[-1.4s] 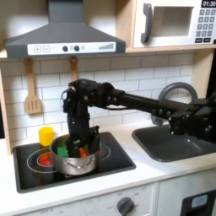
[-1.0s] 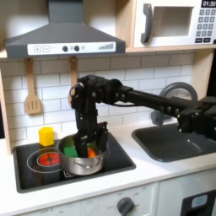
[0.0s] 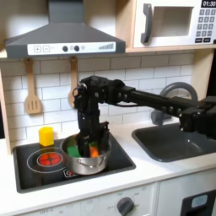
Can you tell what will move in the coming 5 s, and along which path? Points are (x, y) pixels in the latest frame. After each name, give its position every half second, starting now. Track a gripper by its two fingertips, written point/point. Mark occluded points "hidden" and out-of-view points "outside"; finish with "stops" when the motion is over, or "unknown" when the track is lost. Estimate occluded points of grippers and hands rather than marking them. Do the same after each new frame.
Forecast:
silver metal pot: (86, 154) (86, 154) (86, 154) (86, 154) (86, 154) (86, 154) (84, 154) (79, 152) (77, 153) stops
green block: (74, 153) (74, 153) (74, 153) (74, 153) (74, 153) (74, 153) (73, 156) (71, 161) (68, 155) (67, 152) (67, 152)
orange toy carrot: (91, 152) (91, 152) (91, 152) (91, 152) (91, 152) (91, 152) (90, 153) (89, 156) (83, 152) (80, 151) (80, 151)
gripper: (86, 157)/(99, 149) (85, 157)/(99, 149) (86, 152)/(99, 144) (85, 147)/(99, 138) (91, 150)/(105, 141) (96, 157)/(111, 148) (96, 169)/(112, 161) (91, 185)/(108, 178) (89, 170)/(106, 162) (88, 166)/(105, 158) (92, 180)/(110, 172)

